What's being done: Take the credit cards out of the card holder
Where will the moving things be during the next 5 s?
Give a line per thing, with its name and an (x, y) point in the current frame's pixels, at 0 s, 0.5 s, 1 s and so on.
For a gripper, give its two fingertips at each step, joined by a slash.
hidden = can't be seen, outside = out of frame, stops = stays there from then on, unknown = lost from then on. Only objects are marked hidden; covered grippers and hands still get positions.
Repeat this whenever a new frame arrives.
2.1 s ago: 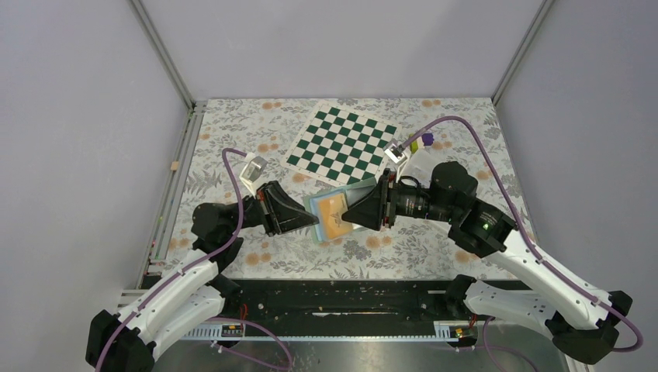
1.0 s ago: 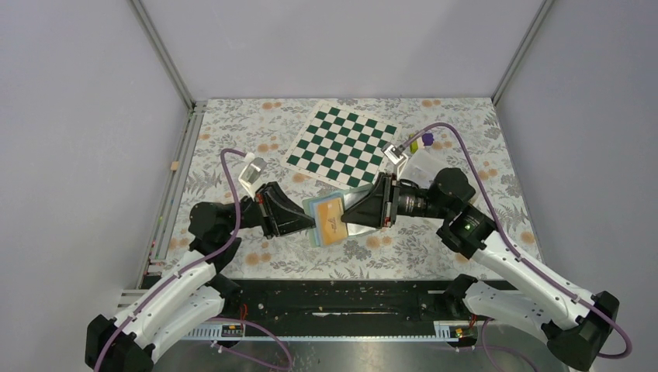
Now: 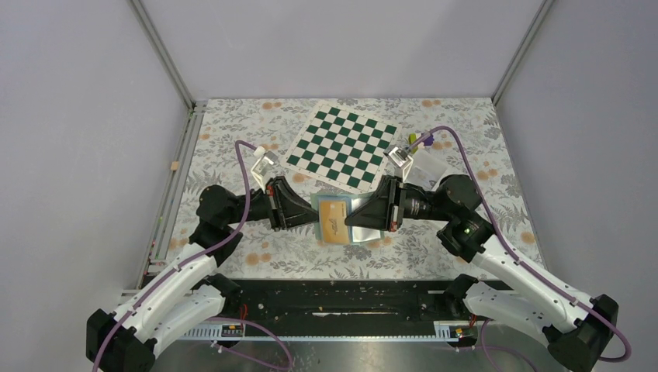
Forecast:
green card holder with blue sleeves: (347, 219) (349, 217) (350, 216) (350, 216) (351, 216) (351, 216) (351, 215) (343, 206) (326, 198) (318, 207) (320, 213)
orange credit card: (333, 222) (337, 220) (340, 219) (342, 220) (344, 220) (349, 219) (358, 217) (384, 203) (425, 182) (451, 184) (459, 191)
robot's left gripper: (324, 215)/(324, 215) (324, 215)/(324, 215) (323, 216)/(323, 217) (323, 217)/(323, 217) (324, 216)/(323, 216) (323, 216)/(323, 216) (323, 215)/(323, 216) (320, 205)/(320, 205) (306, 202)/(306, 202) (297, 214)/(298, 215) (299, 220)/(299, 221)
robot's right gripper: (345, 220)/(345, 220) (344, 218)/(344, 218) (353, 219)/(353, 219) (351, 220)/(351, 220) (352, 218)/(352, 217) (354, 216)/(354, 216) (366, 214)/(366, 214) (388, 205)/(388, 205) (431, 180)/(431, 180) (456, 184)/(456, 184) (462, 197)/(462, 197)

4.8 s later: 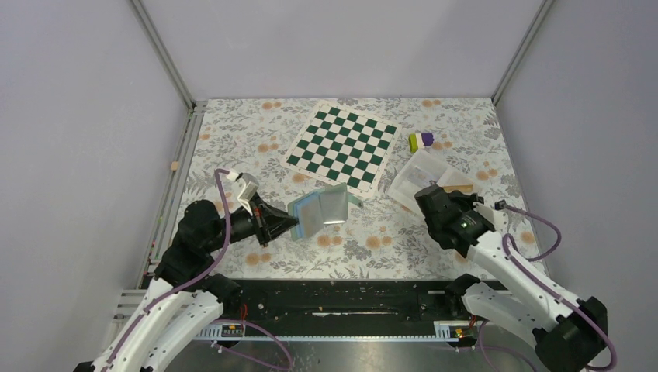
green card holder with blue sleeves: (319, 212) (321, 214) (321, 215) (323, 219) (324, 221) (324, 222) (324, 221) (326, 218) (329, 210) (333, 203) (339, 215)
orange credit card: hidden hidden hidden hidden hidden (313, 227) (315, 226) (318, 222) (322, 214) (326, 209) (333, 220)
robot's left gripper: (299, 218)/(299, 218) (300, 221)/(300, 221) (300, 221)/(300, 222) (301, 224)/(302, 225) (302, 226)/(303, 227) (302, 227)/(303, 227) (302, 226)/(303, 227) (305, 221)/(305, 222) (311, 212)/(312, 212) (312, 209)/(313, 210) (319, 220)/(319, 220)
robot's right gripper: (459, 192)/(459, 192) (463, 197)/(463, 197) (459, 192)/(459, 192) (457, 193)/(457, 193) (458, 191)/(457, 192) (459, 183)/(455, 191) (462, 156)/(460, 168) (390, 163)/(396, 166) (345, 218)/(348, 216) (341, 223)/(351, 215) (344, 217)/(350, 209)

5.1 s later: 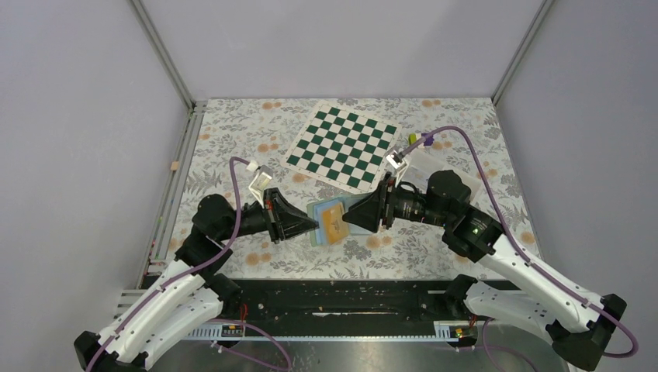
orange credit card: (335, 223) (335, 224) (333, 222) (330, 221) (332, 222) (339, 224) (344, 223) (345, 222) (349, 220) (361, 217) (376, 202)
robot's right gripper: (343, 216)/(349, 208) (342, 221)/(347, 214) (341, 226)/(343, 219) (338, 219)/(338, 217) (340, 219)/(340, 217) (341, 219)/(341, 218) (350, 218)/(349, 218) (352, 216)/(352, 215) (355, 214)/(355, 214) (370, 211)/(370, 211) (378, 204)/(378, 204)

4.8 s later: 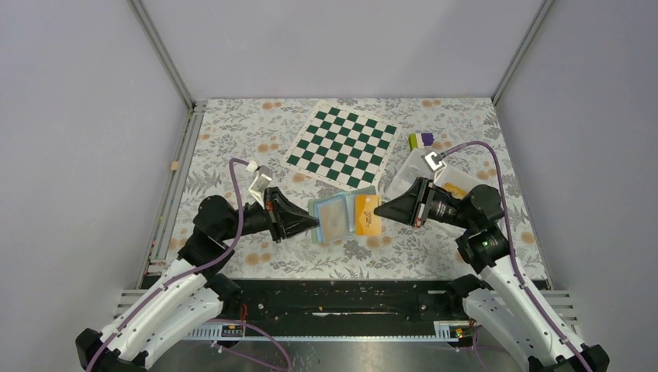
green card holder with blue sleeves: (344, 215) (323, 208) (318, 210) (317, 213) (318, 219) stops
orange credit card: (368, 215) (388, 182) (426, 186) (463, 196) hidden hidden hidden hidden (455, 195) stops
robot's left gripper: (320, 219)/(320, 220) (304, 215)/(304, 216) (295, 218)/(296, 219) (295, 221)/(296, 222) (295, 224)/(296, 225) stops
robot's right gripper: (375, 209)/(375, 209) (391, 183)/(391, 183) (442, 175)/(442, 175) (468, 197)/(468, 197) (463, 193)/(463, 193) (459, 191)/(459, 191) (460, 189)/(459, 190) (462, 187)/(458, 194) (465, 181)/(460, 190) (466, 147)/(463, 157) (411, 160)/(417, 165)

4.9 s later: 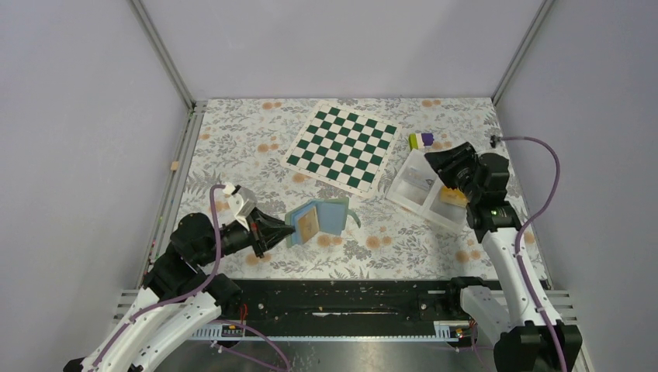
green card holder with blue sleeves: (317, 221) (326, 221) (334, 220) (337, 221) (338, 221) (338, 220) (338, 220) (338, 219) (338, 219) (340, 219) (344, 221)
orange credit card: (307, 225) (319, 226) (328, 225) (331, 226) (333, 226) (331, 226) (329, 226) (331, 226) (329, 225) (330, 225) (336, 226)
robot's left gripper: (295, 226)/(296, 227) (304, 229)/(304, 230) (312, 225)/(312, 225) (316, 228)/(317, 228) (318, 227)/(318, 227) stops
robot's right gripper: (427, 154)/(433, 162) (388, 213)/(387, 205) (355, 220)/(354, 217) (344, 219)/(345, 216) (343, 223)/(345, 219) (342, 222)/(342, 219) (340, 220)/(339, 218) (343, 224)/(342, 219) stops

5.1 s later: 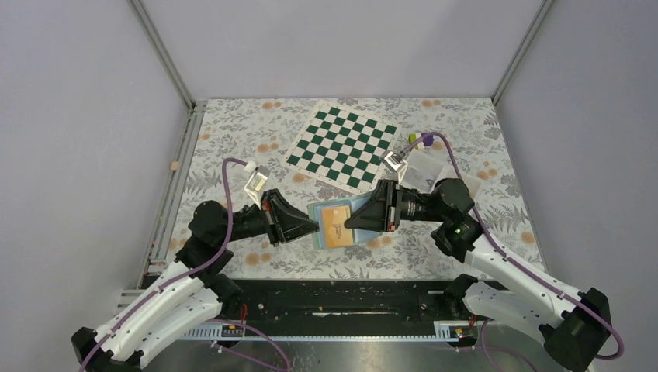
green card holder with blue sleeves: (344, 221) (345, 225) (345, 226) (345, 223) (344, 221) (320, 203) (312, 208) (307, 212) stops
orange credit card: (337, 226) (342, 231) (349, 229) (359, 229) (369, 228) (408, 178) (442, 188) (461, 195) hidden (454, 195) (454, 195)
robot's left gripper: (322, 223)/(322, 224) (321, 228)/(321, 228) (321, 230)/(321, 231) (321, 230)/(321, 230) (320, 226)/(320, 227) (300, 212)/(301, 213) (290, 218)/(290, 219) (285, 223)/(285, 224) stops
robot's right gripper: (344, 223)/(344, 222) (350, 227)/(350, 227) (357, 225)/(357, 225) (366, 223)/(366, 223) (376, 225)/(376, 225) (416, 177)/(416, 177) (456, 187)/(456, 187) (460, 195)/(460, 195) stops

